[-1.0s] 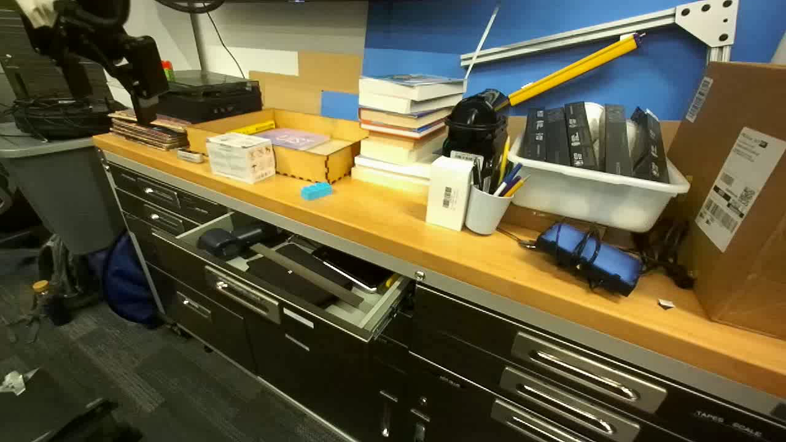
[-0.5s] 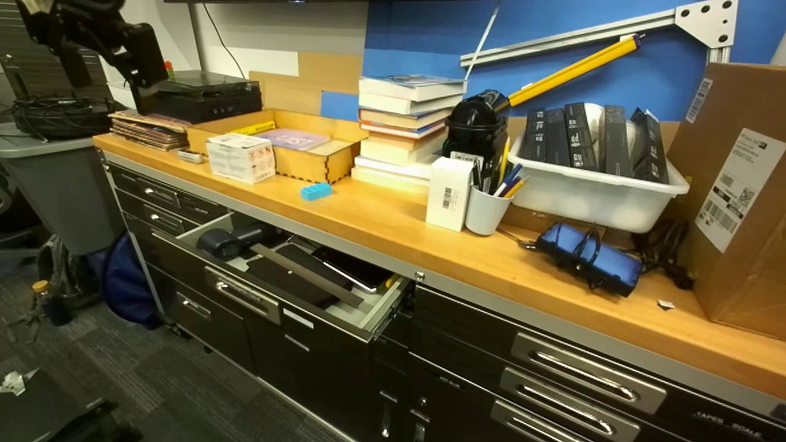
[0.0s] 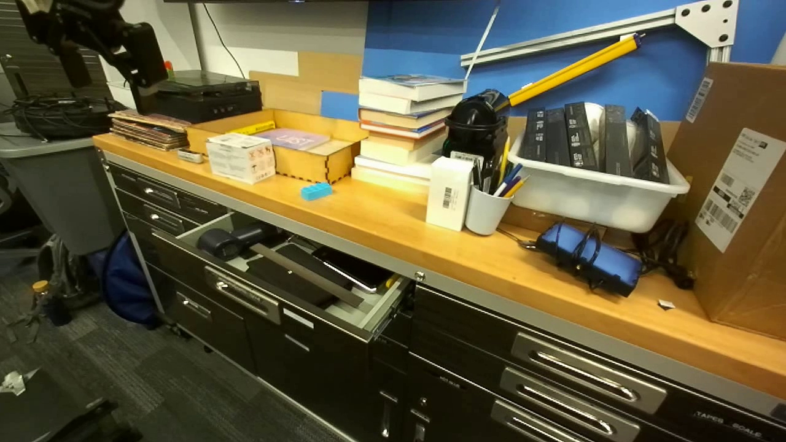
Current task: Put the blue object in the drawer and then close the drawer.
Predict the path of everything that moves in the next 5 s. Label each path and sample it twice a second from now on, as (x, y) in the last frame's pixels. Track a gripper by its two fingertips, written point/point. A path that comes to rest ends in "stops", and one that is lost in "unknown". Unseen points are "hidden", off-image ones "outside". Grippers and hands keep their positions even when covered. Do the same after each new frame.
small blue block: (316, 192) (316, 192) (316, 192) (316, 192) (316, 192) (316, 192) (316, 192) (315, 191) (306, 189) (273, 204) (245, 229)
gripper: (149, 111)/(89, 88) (149, 111)/(89, 88) (149, 111)/(89, 89) (157, 107)/(108, 95) (239, 123)/(205, 123) (300, 157)/(272, 156) (314, 186)/(291, 181) (315, 195)/(300, 190) (306, 195)/(298, 192) (264, 211)/(256, 208) (240, 235)/(232, 231)

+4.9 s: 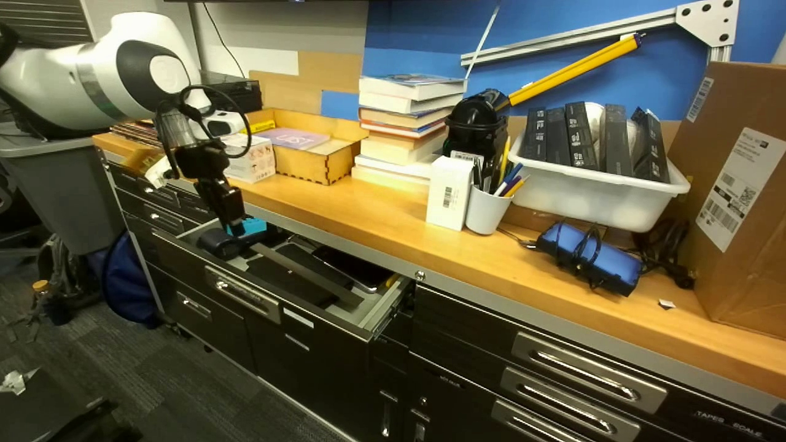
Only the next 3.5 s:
small blue block: (247, 227) (235, 242) (225, 255) (225, 255) hidden hidden hidden hidden
black drawer with metal handle: (285, 274) (285, 274) (285, 274) (285, 274) (286, 273) (288, 272) (299, 266) (310, 261)
gripper: (241, 234)/(232, 230) (241, 236)/(229, 231) (233, 246)/(212, 236) (194, 273)/(170, 259) (210, 289)/(184, 278) (231, 283)/(209, 274) (258, 247)/(238, 240) (276, 240)/(257, 233)

